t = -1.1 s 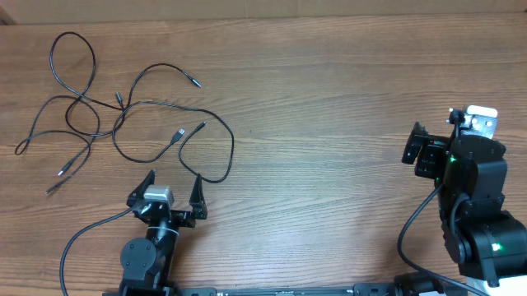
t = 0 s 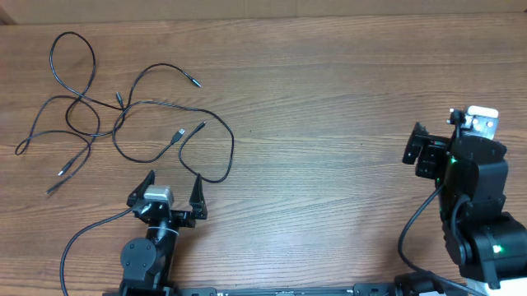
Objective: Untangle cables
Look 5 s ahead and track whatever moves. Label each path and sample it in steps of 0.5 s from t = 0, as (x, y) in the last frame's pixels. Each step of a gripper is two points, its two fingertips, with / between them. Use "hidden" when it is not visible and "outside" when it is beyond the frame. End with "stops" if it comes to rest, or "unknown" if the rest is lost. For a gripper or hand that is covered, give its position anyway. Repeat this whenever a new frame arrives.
robot's right gripper: (419, 127)/(474, 137) (434, 132)/(494, 144) (397, 133)/(445, 130) (378, 159)/(417, 159) (377, 163)/(418, 163) stops

